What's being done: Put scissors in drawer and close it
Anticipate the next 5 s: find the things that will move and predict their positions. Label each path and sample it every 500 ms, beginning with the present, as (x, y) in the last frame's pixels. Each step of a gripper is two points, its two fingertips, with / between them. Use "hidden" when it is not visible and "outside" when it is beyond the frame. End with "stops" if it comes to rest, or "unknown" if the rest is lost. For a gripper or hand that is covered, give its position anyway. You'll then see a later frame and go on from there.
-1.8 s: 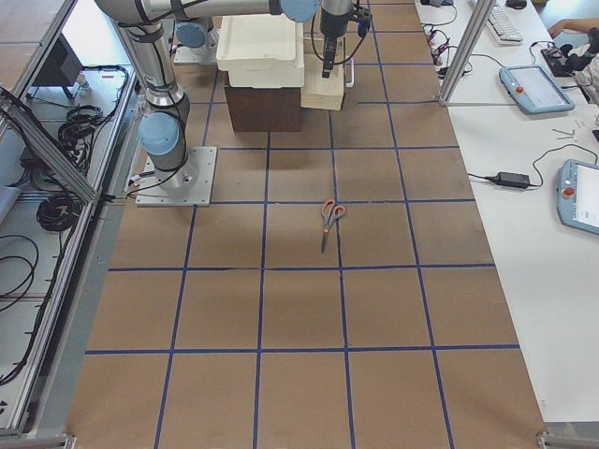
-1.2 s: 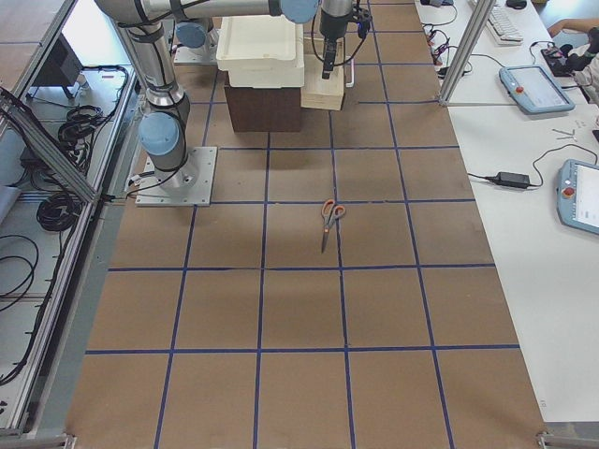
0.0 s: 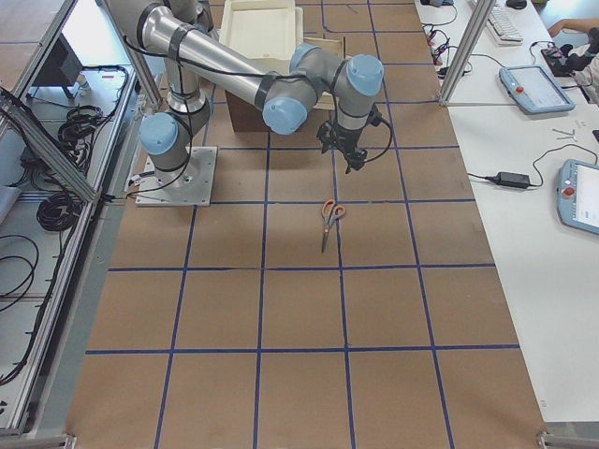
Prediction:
orange-handled scissors: (330, 221) (330, 221) (330, 221) (330, 221) (330, 221) (331, 221) (331, 222) (336, 191) (343, 140) (351, 90) (347, 74)
robot's right gripper: (325, 151)/(347, 170) (324, 193)/(351, 203) (318, 216)/(345, 220) (317, 221)/(343, 222) (318, 223)/(344, 224) (318, 224)/(343, 225) (326, 225)/(336, 226) (336, 218)/(345, 219) (353, 167)/(363, 168) (354, 94)/(363, 95) (337, 65)/(345, 66)

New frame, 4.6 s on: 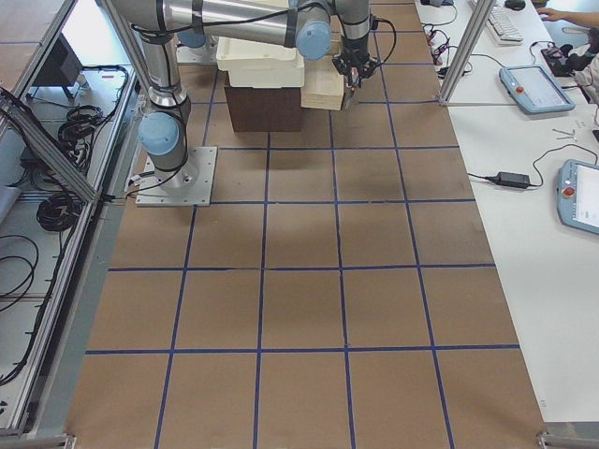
orange-handled scissors: (352, 81) (346, 72) (340, 63) (335, 56) (332, 62) (329, 67) (327, 71) stops
robot's right gripper: (352, 85)/(360, 87) (334, 63)/(342, 65) (332, 59)/(340, 60) (331, 60)/(339, 60) (327, 63)/(335, 63) (326, 67)/(333, 68) (323, 71)/(331, 72) (323, 71)/(331, 72) (323, 71)/(331, 72) (321, 68)/(335, 70) (328, 53)/(343, 54)

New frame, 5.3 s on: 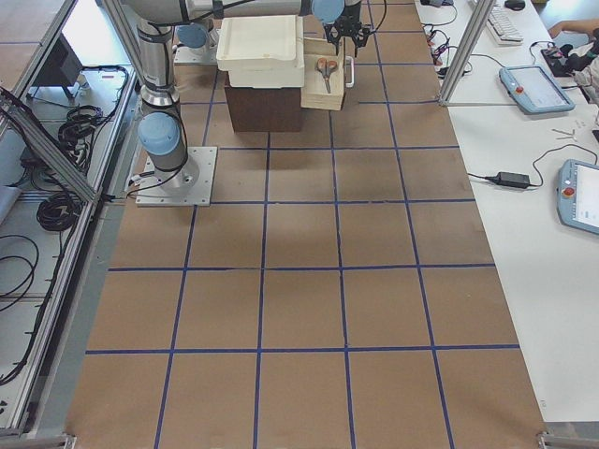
wooden drawer with white handle: (325, 74) (325, 74) (325, 74) (325, 74) (325, 74) (324, 74) (322, 72) (316, 72) (308, 71) (300, 71) (298, 71)
robot's left gripper: outside outside/(340, 7) (348, 18)/(350, 27) (350, 31)/(353, 39) (349, 36)/(352, 44) (346, 38)/(349, 46) (340, 36)/(343, 44) (333, 33)/(336, 41) (326, 34)/(328, 43) (316, 32)/(319, 40) (310, 31)/(313, 40)
robot's right gripper: (338, 53)/(355, 55) (336, 52)/(353, 62) (334, 51)/(343, 69) (333, 57)/(335, 76) stops

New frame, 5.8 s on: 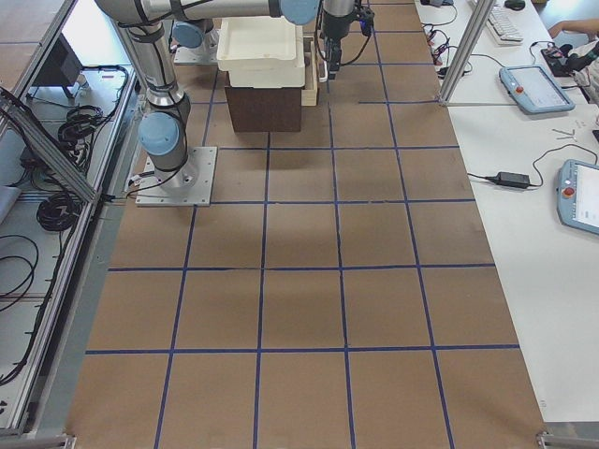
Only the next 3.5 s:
wooden drawer with white handle: (298, 71) (296, 71) (293, 71) (288, 71) stops
robot's left gripper: (321, 31)/(323, 39) (317, 34)/(319, 43) (313, 35)/(316, 44) (308, 35)/(311, 43) (305, 35)/(307, 44) (320, 27)/(322, 35) outside/(331, 11) outside

